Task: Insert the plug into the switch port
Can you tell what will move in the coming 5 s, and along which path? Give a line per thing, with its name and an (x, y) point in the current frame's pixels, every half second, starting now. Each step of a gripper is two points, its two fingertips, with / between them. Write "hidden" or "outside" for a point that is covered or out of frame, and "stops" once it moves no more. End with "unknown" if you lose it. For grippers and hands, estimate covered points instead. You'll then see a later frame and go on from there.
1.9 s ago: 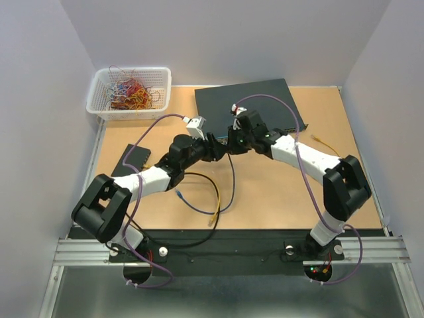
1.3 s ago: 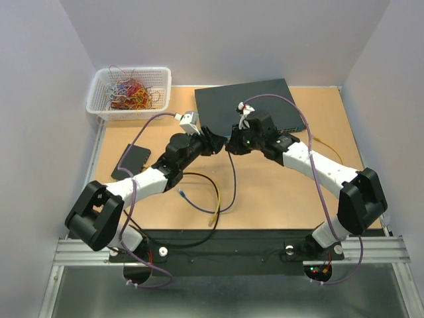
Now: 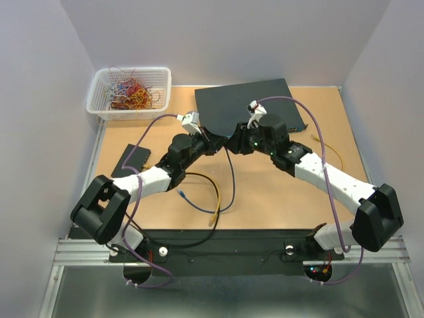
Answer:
blue ethernet cable: (216, 187) (215, 187) (215, 187) (215, 187) (219, 189) (221, 188) (222, 183) stops
robot's left gripper: (226, 138)/(226, 138) (226, 137)/(226, 137) (226, 137)/(226, 137) (226, 137)/(226, 137) (204, 134)/(210, 132) (200, 132)/(206, 131) (199, 136)/(205, 135) stops
robot's right gripper: (223, 144)/(229, 143) (224, 147)/(229, 146) (223, 146)/(227, 145) (224, 145)/(225, 145) (229, 150)/(230, 150) (234, 153)/(236, 153) (238, 150)/(240, 150) (240, 146)/(241, 146) stops

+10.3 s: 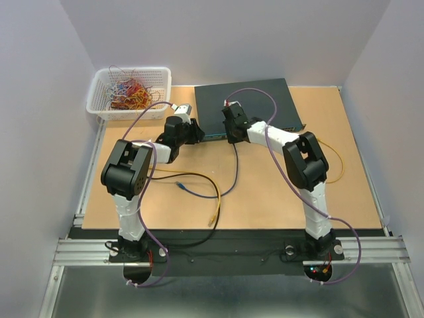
short yellow ethernet cable: (329, 162) (329, 162) (329, 162) (329, 162) (329, 162) (316, 165) (287, 164) (266, 157) (271, 156) (273, 160) (269, 160)
robot's left gripper: (199, 134)/(205, 134) (198, 134)/(204, 134) (194, 133)/(199, 133) (189, 141)/(195, 140) (190, 138)/(195, 138) (188, 138)/(194, 138) (212, 128)/(218, 129) (243, 151)/(249, 153) (250, 147)/(255, 148) (256, 150)/(259, 151) (259, 147)/(260, 148)
robot's right gripper: (233, 138)/(235, 137) (231, 137)/(235, 136) (238, 122)/(258, 122) (314, 130)/(331, 142) (306, 154)/(317, 162) (308, 161)/(308, 161) (264, 157)/(264, 157) (258, 158)/(258, 158) (256, 158)/(256, 158) (254, 159)/(254, 159) (248, 159)/(260, 155)

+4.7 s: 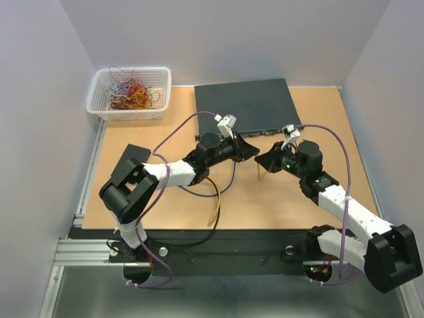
short yellow ethernet cable: (273, 160) (265, 160) (262, 168) (260, 176) (259, 181) (261, 183) stops
robot's left gripper: (258, 149)/(259, 150) (250, 148)/(250, 148) (243, 150)/(243, 150) (241, 146)/(241, 146) (239, 146)/(239, 147) (241, 147)/(241, 147) (242, 145)/(242, 146) (243, 146)/(243, 146) (237, 140)/(237, 141) (236, 141)/(237, 143) (240, 145)/(240, 146)
robot's right gripper: (254, 158)/(254, 158) (246, 158)/(255, 152) (239, 162)/(240, 158) (240, 161)/(240, 155) (238, 155)/(238, 150) (240, 153)/(239, 148) (237, 156)/(236, 153) stops

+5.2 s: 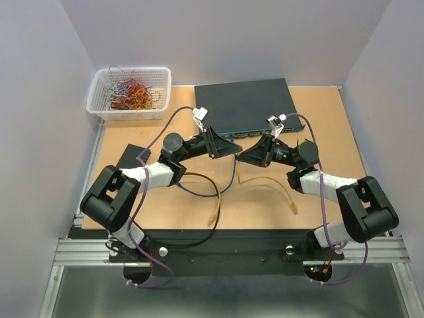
short yellow ethernet cable: (264, 183) (262, 176) (253, 151) (252, 153) (252, 153) (248, 154) (237, 161) stops
robot's left gripper: (241, 147)/(242, 147) (240, 145)/(240, 145) (234, 125)/(234, 125) (235, 129)/(236, 129) (236, 128)/(237, 128) (234, 127)/(240, 128) (222, 129)/(224, 131) (224, 130)/(225, 133) (229, 135)/(230, 138) (232, 137)/(232, 138) (236, 133)/(236, 133)
robot's right gripper: (236, 156)/(236, 156) (236, 155)/(233, 151) (236, 145)/(238, 140) (227, 139)/(234, 136) (230, 141)/(233, 140) (228, 145)/(228, 145) (227, 153)/(227, 153) (225, 152)/(225, 152) (225, 152)/(225, 152) (225, 152)/(227, 149) (238, 136)/(243, 133)

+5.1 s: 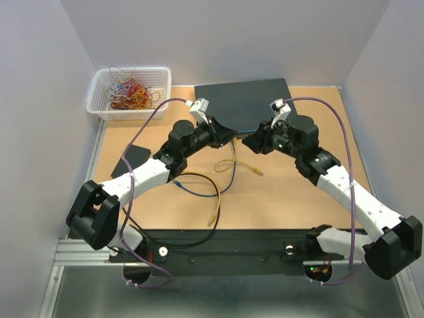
short yellow ethernet cable: (235, 162) (237, 160) (237, 160) (239, 159) (246, 157) (261, 155) (276, 151) (280, 146) (278, 145) stops
robot's left gripper: (235, 131)/(236, 132) (239, 130)/(240, 130) (240, 131)/(241, 131) (242, 133)/(243, 133) (242, 132)/(243, 132) (231, 129)/(242, 128) (210, 120)/(219, 118) (207, 114)/(215, 113) (203, 115)/(211, 115) (201, 119)/(209, 119) (201, 120)/(208, 119)
robot's right gripper: (241, 140)/(246, 138) (239, 145)/(244, 143) (238, 145)/(242, 143) (237, 143)/(242, 142) (241, 140)/(241, 140) (270, 144)/(270, 144) (292, 156)/(292, 156) (295, 144)/(295, 144) (287, 138)/(287, 138) stops

